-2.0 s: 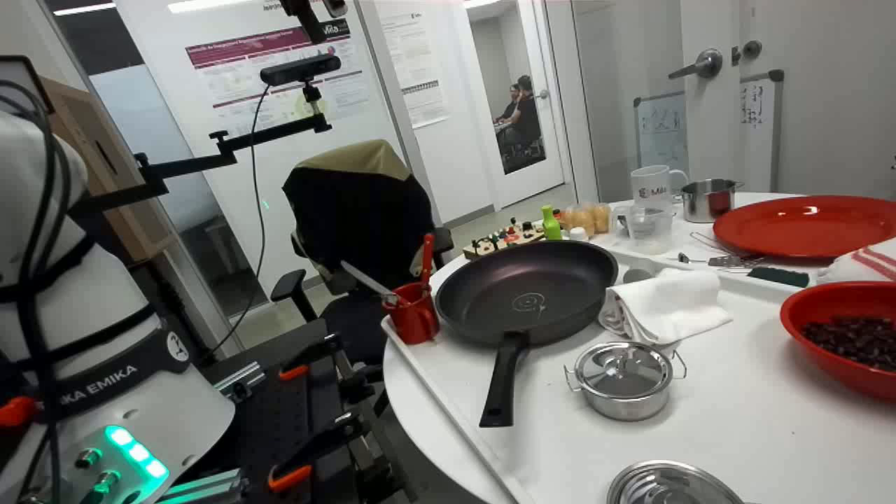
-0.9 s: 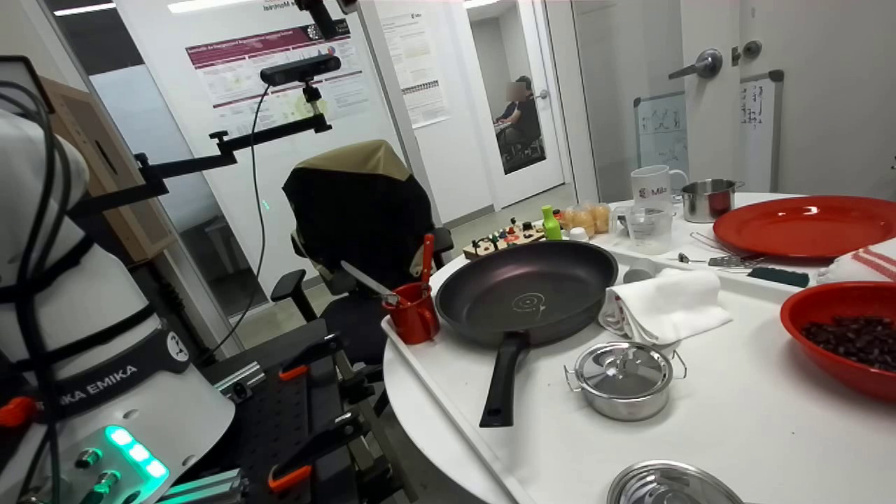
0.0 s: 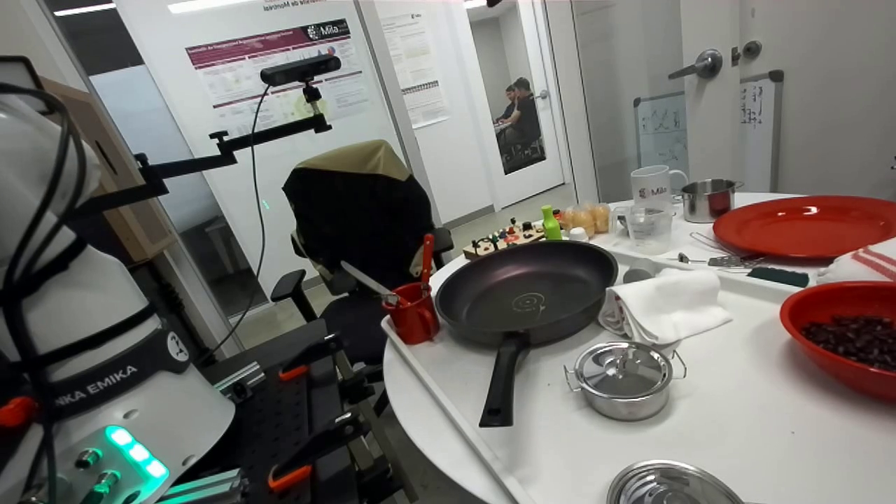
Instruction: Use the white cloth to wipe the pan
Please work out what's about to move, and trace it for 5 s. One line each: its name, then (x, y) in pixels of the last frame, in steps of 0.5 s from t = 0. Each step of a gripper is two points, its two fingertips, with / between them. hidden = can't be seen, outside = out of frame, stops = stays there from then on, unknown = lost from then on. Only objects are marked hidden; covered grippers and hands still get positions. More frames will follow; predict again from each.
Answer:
gripper: outside/(502, 2) outside/(593, 5) outside/(639, 3) (676, 20)/(616, 44) (703, 107)/(634, 120) (733, 154)/(660, 165) (732, 187)/(664, 196) (730, 193)/(662, 201) (681, 251)/(624, 248) (676, 280)/(621, 271) (687, 281)/(631, 272)

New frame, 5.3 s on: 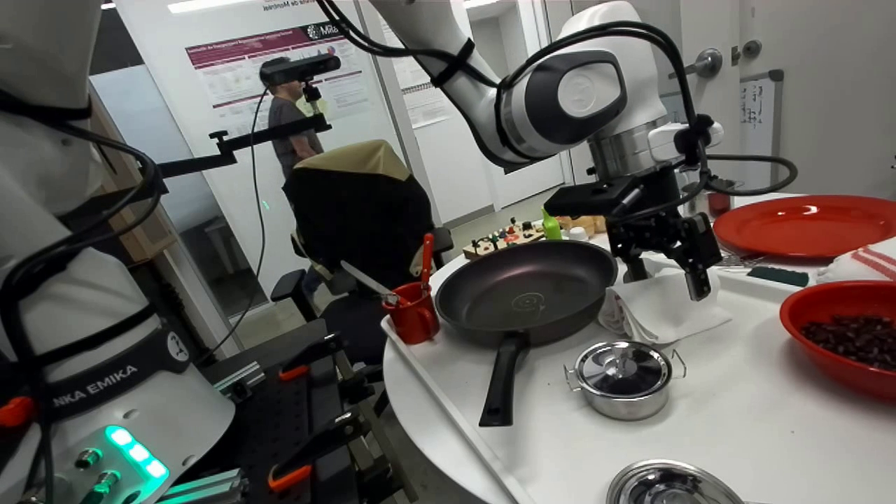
white cloth: (664, 307) (683, 316) (685, 312) (681, 290) (662, 244) (612, 228) (554, 247) (554, 261) (553, 275) (551, 285) (537, 282)
gripper: (699, 297)/(644, 286) (701, 328)/(664, 317) (692, 324)/(683, 321) (689, 302)/(681, 300) (672, 249)/(664, 248) (620, 232)/(613, 232) (556, 253)/(550, 253) (548, 270)/(542, 269) (558, 287)/(552, 287) (560, 288)/(554, 288) (545, 288)/(540, 288)

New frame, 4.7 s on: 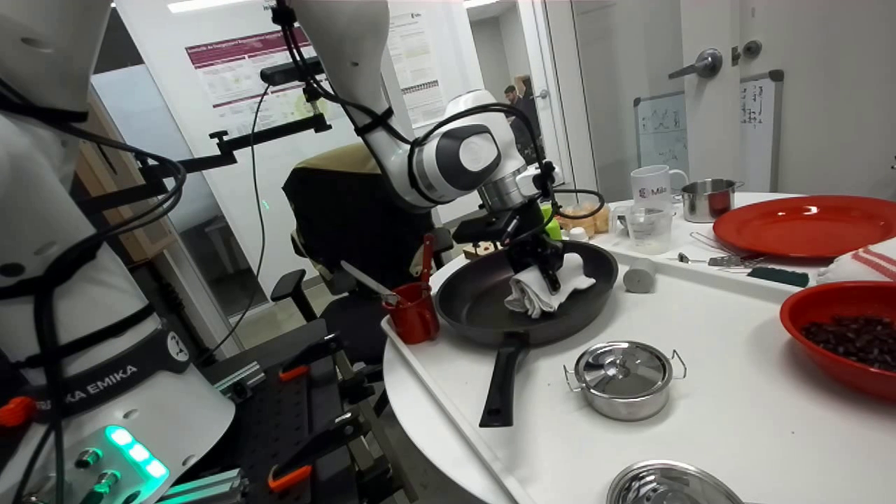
white cloth: (549, 286) (527, 280) (508, 281) (520, 287) (515, 290) (509, 293) (503, 295) (512, 293) (521, 290) (543, 288) (556, 281)
gripper: (555, 290)/(550, 290) (534, 286)/(528, 286) (516, 285)/(511, 286) (531, 294)/(526, 294) (555, 301)/(549, 301) (550, 308)/(544, 308) (516, 307)/(510, 308) (509, 303)/(503, 304) (528, 300)/(525, 300) (552, 298)/(549, 298) (564, 289)/(562, 289)

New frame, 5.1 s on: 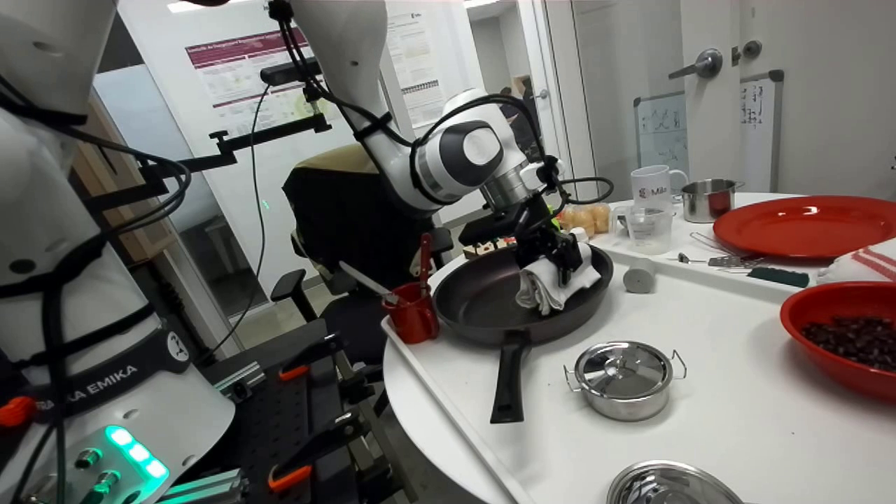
white cloth: (557, 280) (555, 275) (538, 273) (516, 276) (496, 289) (506, 294) (524, 295) (529, 295) (520, 293) (504, 290) (495, 285)
gripper: (566, 287)/(563, 287) (564, 281)/(561, 281) (547, 281)/(544, 281) (525, 283)/(523, 283) (506, 298)/(503, 298) (507, 309)/(504, 310) (536, 308)/(533, 308) (543, 309)/(540, 309) (526, 305)/(523, 305) (507, 303)/(504, 303) (500, 291)/(498, 292)

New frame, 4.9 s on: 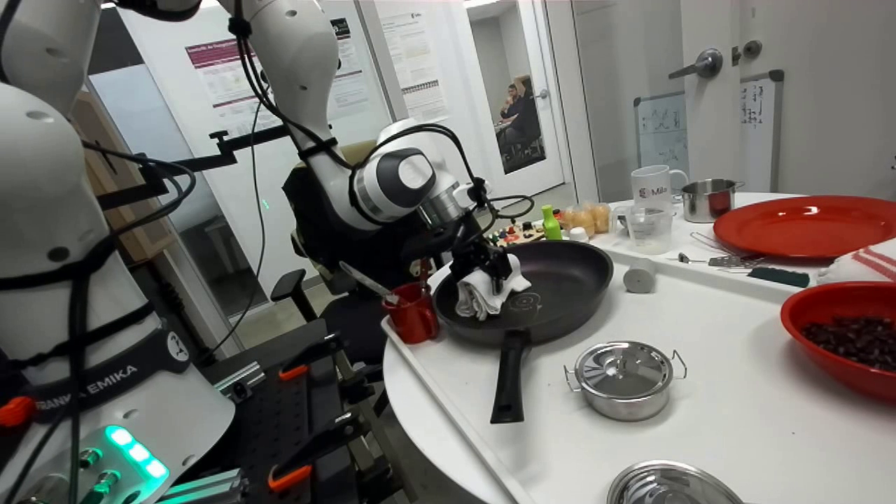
white cloth: (491, 287) (518, 276) (542, 271) (558, 282) (564, 285) (545, 285) (525, 284) (514, 284) (535, 291) (556, 280) (570, 255)
gripper: (499, 294)/(497, 294) (521, 272)/(518, 273) (554, 278)/(551, 278) (573, 289)/(571, 289) (594, 296)/(592, 296) (571, 297)/(569, 297) (536, 296)/(534, 296) (523, 294)/(521, 294) (546, 302)/(543, 302) (572, 314)/(569, 314) (578, 276)/(575, 276)

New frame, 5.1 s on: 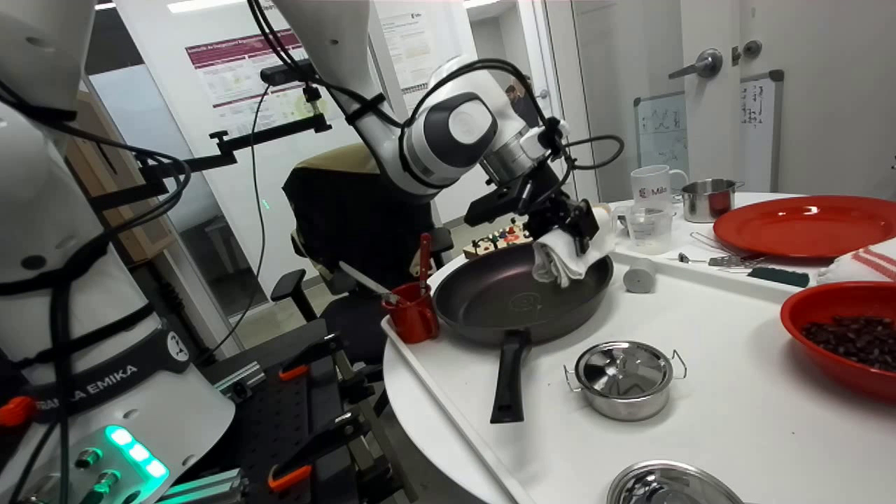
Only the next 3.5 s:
white cloth: (574, 248) (621, 201) (640, 218) (656, 241) (673, 264) (691, 289) (710, 314) (720, 328)
gripper: (585, 256)/(582, 256) (635, 206)/(632, 207) (671, 221)/(667, 221) (668, 267)/(665, 267) (685, 272)/(682, 272) (701, 272)/(673, 270) (687, 266)/(646, 265) (629, 244)/(590, 248)

